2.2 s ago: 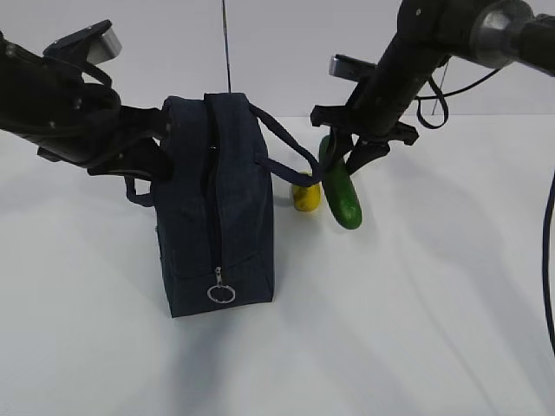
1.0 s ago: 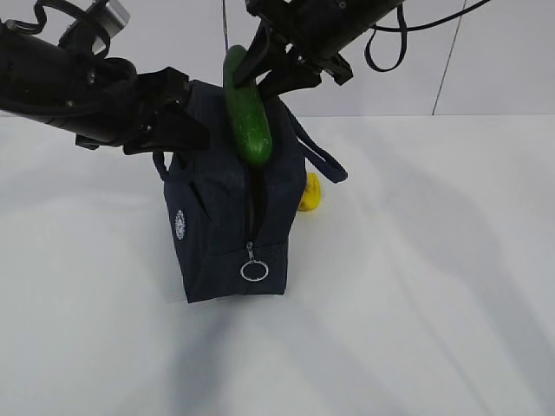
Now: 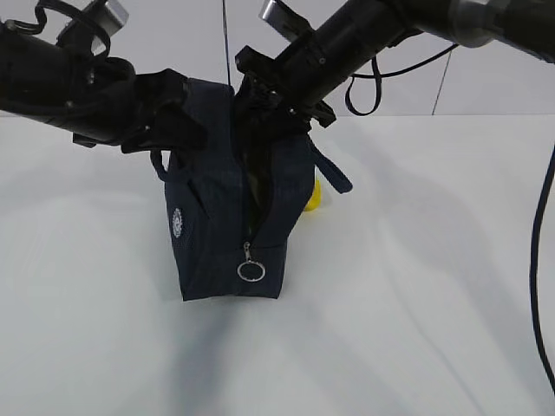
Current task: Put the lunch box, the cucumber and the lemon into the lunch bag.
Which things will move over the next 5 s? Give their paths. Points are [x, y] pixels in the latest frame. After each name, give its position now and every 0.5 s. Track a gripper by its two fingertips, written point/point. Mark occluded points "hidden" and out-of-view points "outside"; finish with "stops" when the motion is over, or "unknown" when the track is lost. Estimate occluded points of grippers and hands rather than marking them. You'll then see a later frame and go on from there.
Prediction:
navy lunch bag: [235, 189] [224, 197] [196, 192] [185, 189] [177, 190] [176, 192] [176, 196] [183, 195] stops
robot's left gripper: [229, 143]/[231, 143] [214, 155]/[216, 155] [158, 146]/[159, 146] [147, 146]/[149, 145] [137, 133]/[139, 133] [138, 142]/[139, 141] [143, 151]/[145, 151] [159, 149]/[161, 149] [160, 140]/[162, 139] stops
robot's right gripper: [223, 128]/[248, 141] [221, 99]/[248, 114] [276, 98]/[304, 101] [309, 120]/[339, 120] [303, 156]/[333, 157] [291, 157]/[327, 159] [289, 174]/[326, 177] [289, 181]/[325, 185] [288, 189]/[324, 193] [292, 190]/[320, 192] [293, 190]/[318, 192]

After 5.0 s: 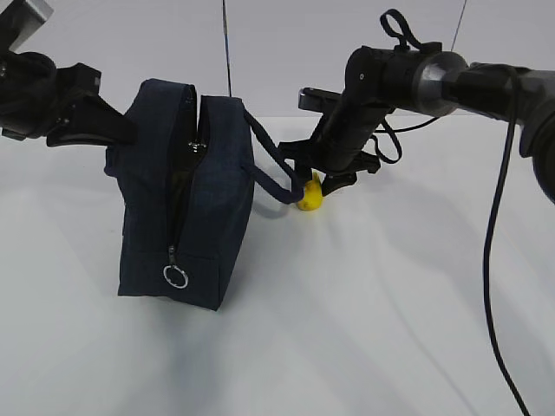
yellow lemon: [309, 192] [313, 163] [318, 135] [286, 102] [232, 89] [204, 106] [198, 125] [180, 161] [176, 165] [179, 159] [179, 158]
robot's right gripper: [293, 190]/[318, 192] [298, 181]/[323, 182] [302, 157]/[328, 158] [270, 87]/[297, 94] [205, 74]/[233, 84] [183, 104]/[211, 113] [179, 104]/[212, 113] [193, 112]/[225, 117] [193, 106]/[226, 110] [240, 100]/[272, 94] [277, 36]/[312, 32]

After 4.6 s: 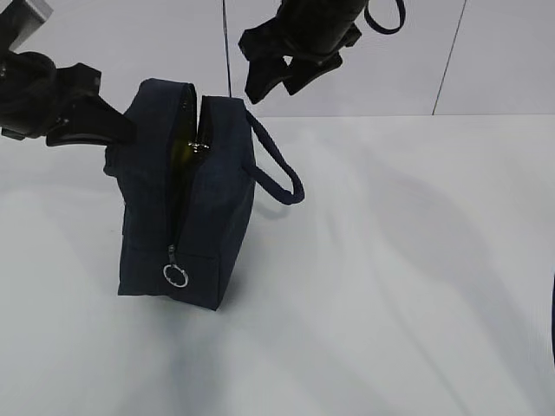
navy lunch bag: [185, 192] [183, 193] [183, 193] [183, 193] [182, 193] [181, 193] [180, 193] [181, 193] [198, 191] [250, 184] [286, 179]
yellow lemon: [179, 158] [179, 158] [179, 158] [179, 158] [179, 157] [179, 157] [179, 155] [181, 156] [197, 157] [248, 152] [285, 146]
robot's left gripper: [159, 137]/[161, 137] [158, 140]/[159, 139] [158, 140]/[159, 139] [157, 140]/[159, 140] [157, 139]/[158, 138] [156, 138]/[157, 137] [156, 138]/[157, 137] [156, 137]/[157, 137] [179, 135]/[180, 135] [234, 129]/[235, 129] [277, 119]/[279, 119]
robot's right gripper: [251, 98]/[282, 91] [286, 13]/[322, 10] [311, 70]/[348, 68] [275, 101]/[312, 109] [233, 127]/[266, 142] [223, 133]/[250, 145] [217, 142]/[243, 154] [226, 142]/[229, 144] [238, 136]/[238, 136] [289, 120]/[289, 120] [330, 130]/[330, 130]

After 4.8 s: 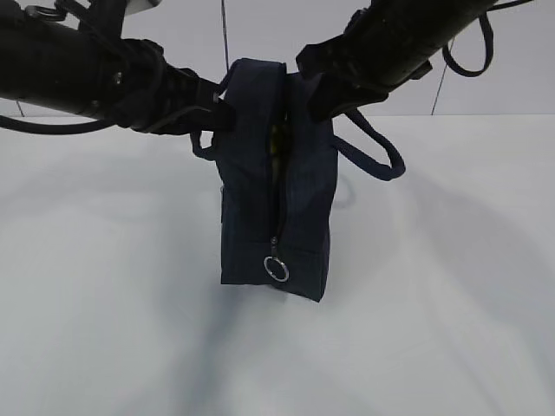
navy lunch bag: [277, 178] [296, 181] [316, 184] [315, 185] [306, 183] [304, 184] [304, 189] [304, 195] stops
yellow lemon: [277, 143] [294, 149] [311, 155] hidden hidden hidden hidden hidden hidden hidden hidden
robot's left gripper: [258, 122]/[260, 122] [293, 123]/[295, 123] [300, 146]/[302, 146] [298, 151]/[300, 151] [293, 145]/[295, 146] [291, 144]/[293, 144] [292, 144]/[294, 144] [298, 163]/[300, 163] stops
robot's right gripper: [310, 113]/[310, 113] [338, 130]/[338, 130] [367, 121]/[367, 121] [337, 126]/[337, 126] [333, 115]/[333, 115] [331, 114]/[331, 114] [308, 119]/[326, 116] [328, 122]/[348, 115] [356, 179]/[375, 170] [354, 288]/[366, 266] [360, 363]/[363, 327]

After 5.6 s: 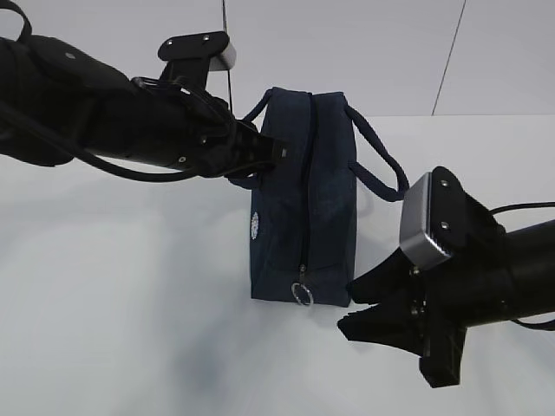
navy lunch bag: [304, 197] [305, 197] [307, 197] [308, 199] [310, 201] stops
robot's left gripper: [299, 167]/[301, 167] [300, 168]/[302, 168] [307, 174]/[309, 174] [311, 180]/[313, 180] [312, 181]/[314, 181] stops
robot's right gripper: [341, 334]/[345, 301] [322, 328]/[329, 299] [310, 324]/[317, 298] [296, 330]/[304, 304] [292, 317]/[301, 293] [294, 308]/[300, 293] [296, 312]/[302, 297] [298, 309]/[301, 300] [301, 308]/[301, 308] stops

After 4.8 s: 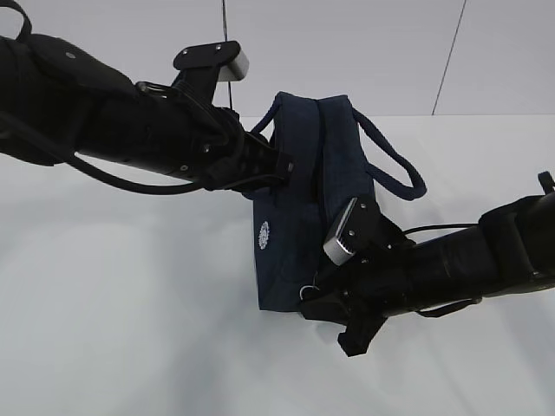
robot's right gripper: [299, 310]/[300, 306] [296, 309]/[298, 305] [297, 308]/[297, 307] [299, 308]/[299, 308] [300, 315]/[300, 315] [303, 318]/[303, 318] [315, 330]/[315, 330] [322, 331]/[322, 331] [328, 322]/[328, 322] [328, 301]/[328, 301] [327, 291]/[327, 291]

